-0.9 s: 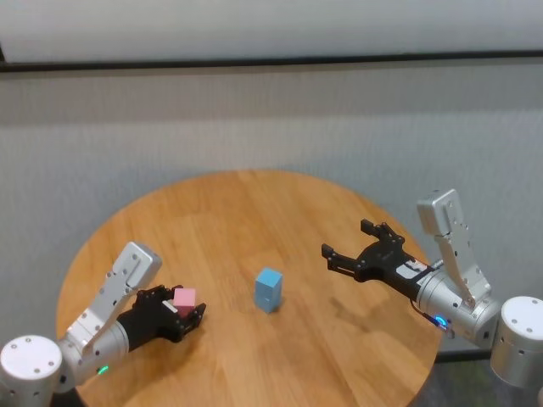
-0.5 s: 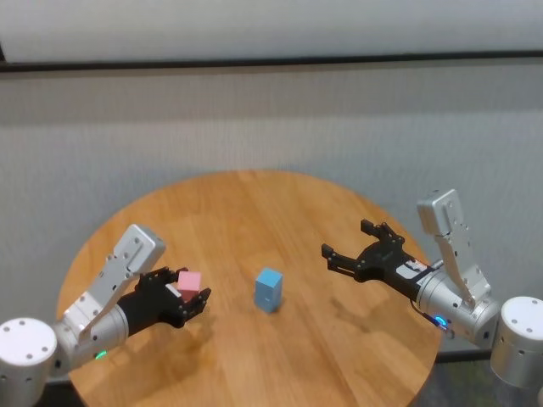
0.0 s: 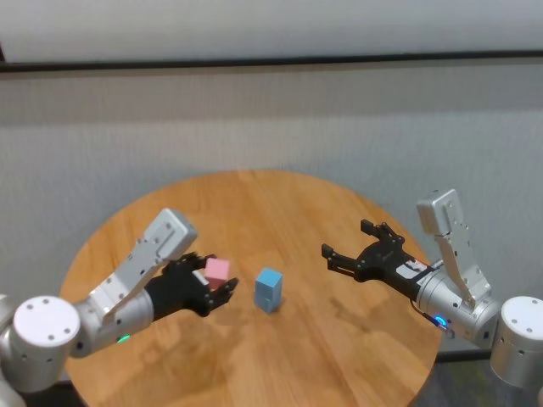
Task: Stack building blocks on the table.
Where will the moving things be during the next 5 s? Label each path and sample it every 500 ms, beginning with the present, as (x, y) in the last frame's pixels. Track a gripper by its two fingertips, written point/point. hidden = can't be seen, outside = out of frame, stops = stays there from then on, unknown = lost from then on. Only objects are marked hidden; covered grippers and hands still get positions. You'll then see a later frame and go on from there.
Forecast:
pink block: (216, 273) (245, 263) (263, 262) (271, 259) (272, 258) (271, 259) (270, 262) (270, 264) stops
robot's left gripper: (211, 254)/(230, 274) (242, 243)/(261, 264) (262, 242)/(280, 263) (270, 240)/(288, 260) (271, 239)/(290, 258) (271, 242)/(290, 259) (272, 245)/(291, 262) (269, 246)/(288, 263) (268, 245)/(289, 264) (264, 233)/(294, 260) (244, 209)/(279, 241)

